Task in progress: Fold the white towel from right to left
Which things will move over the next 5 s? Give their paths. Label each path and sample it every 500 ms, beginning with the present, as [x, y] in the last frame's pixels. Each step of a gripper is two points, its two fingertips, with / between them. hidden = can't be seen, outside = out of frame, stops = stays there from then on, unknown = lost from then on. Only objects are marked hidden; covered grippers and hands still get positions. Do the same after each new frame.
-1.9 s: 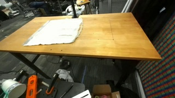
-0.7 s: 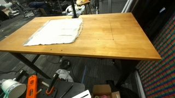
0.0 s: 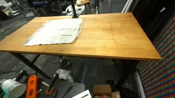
gripper: [52, 5]/[34, 7] [68, 22]/[55, 21] [78, 29]/[67, 27] [82, 33]/[72, 31] [82, 36]/[73, 33] [79, 39]/[69, 36] [78, 39]/[68, 35] [77, 39]/[67, 36] [73, 41]/[68, 39] [72, 39]/[71, 39] [70, 36]/[69, 36]

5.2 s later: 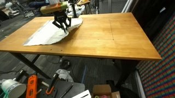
white towel: [54, 31] [52, 31] [50, 32] [49, 32] [47, 32] [44, 32] stops
gripper: [68, 33]/[67, 33] [56, 30]/[55, 30] [45, 31]/[44, 32] [38, 32]/[37, 33] [31, 34]/[31, 35] [23, 33]/[22, 34] [21, 31]/[20, 32] [27, 30]/[23, 34] [20, 23]/[10, 30] [35, 12]/[22, 16] [52, 16]/[42, 17]

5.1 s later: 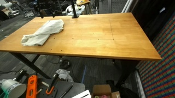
gripper: [54, 17]/[43, 18] [64, 22]/[55, 22] [68, 26]/[59, 25] [66, 28]/[58, 26] [65, 29]/[57, 28] [63, 30]/[60, 29] [62, 28]/[61, 28] [61, 19]/[60, 19] [53, 15]/[51, 15] [43, 19]/[42, 20] [35, 22]/[34, 22]

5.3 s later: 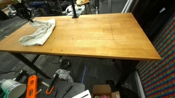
gripper: [33, 22]/[31, 23] [33, 26]/[30, 27] [40, 20]/[30, 23] [44, 20]/[32, 21] [29, 17]/[16, 20] [21, 15]/[9, 19] [22, 15]/[9, 19] [23, 18]/[13, 22] [32, 23]/[23, 27] [37, 26]/[29, 31] [40, 27]/[32, 33]

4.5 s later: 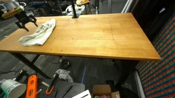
gripper: [37, 26]/[29, 31] [40, 27]/[33, 33] [40, 31]/[37, 33] [37, 28]/[36, 29] [35, 24]/[34, 24] [38, 21]/[37, 21] [44, 18]/[43, 18] [44, 18]/[43, 17] [46, 15]/[41, 14] [52, 16]/[47, 17] [57, 21]/[52, 21]

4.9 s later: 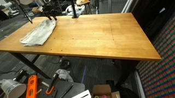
gripper: [56, 20]/[51, 20] [57, 22]/[53, 22] [58, 21]/[57, 21] [58, 21]/[57, 21] [59, 17]/[56, 15] [54, 14]/[48, 12] [46, 17]/[39, 17] [44, 21]/[36, 22] [45, 21]/[37, 22] [52, 21]/[44, 23] [53, 18]/[44, 17]

